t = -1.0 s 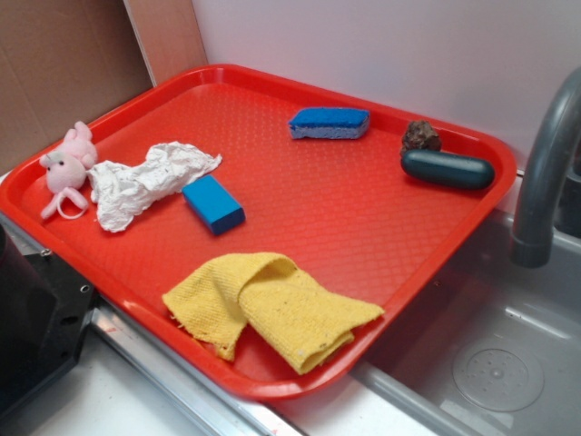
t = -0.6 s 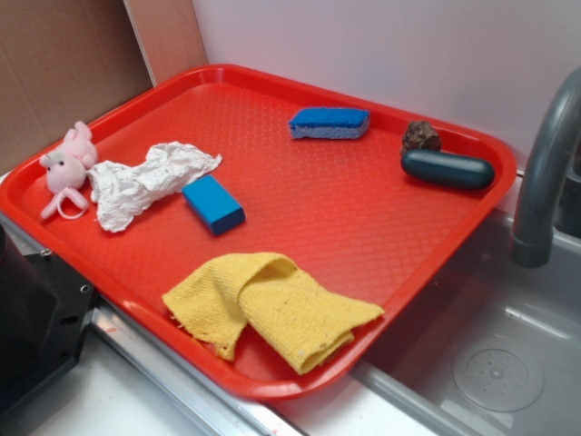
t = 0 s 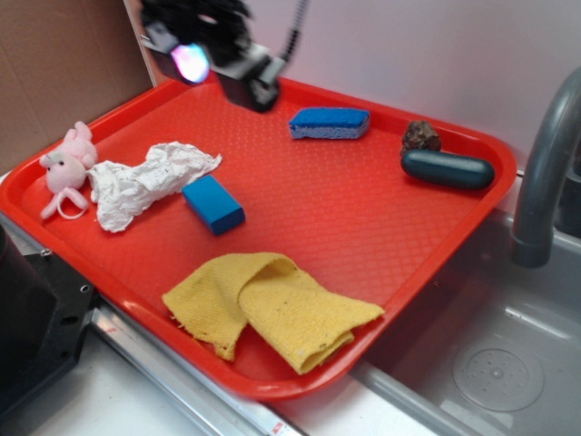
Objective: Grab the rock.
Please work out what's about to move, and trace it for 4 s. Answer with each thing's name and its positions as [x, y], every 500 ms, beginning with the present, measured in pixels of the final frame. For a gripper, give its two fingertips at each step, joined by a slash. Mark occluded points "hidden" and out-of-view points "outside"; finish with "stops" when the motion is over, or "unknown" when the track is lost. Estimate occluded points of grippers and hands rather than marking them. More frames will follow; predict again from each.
brown rock: [420, 139] [420, 139] [424, 140] [434, 143] [440, 143] [436, 145] [440, 146] [439, 137] [387, 89]
dark green toy cucumber: [448, 169] [448, 169] [445, 173] [436, 183] [428, 192] [431, 189] [425, 196] [432, 192] [429, 193]
robot's right gripper: [192, 74]/[246, 90] [313, 94]/[377, 98] [335, 100]/[400, 104] [398, 132]/[463, 140] [384, 126]/[447, 137] [379, 107]/[441, 119] [399, 135]/[459, 153] [418, 138]/[464, 151] [363, 89]/[409, 99]

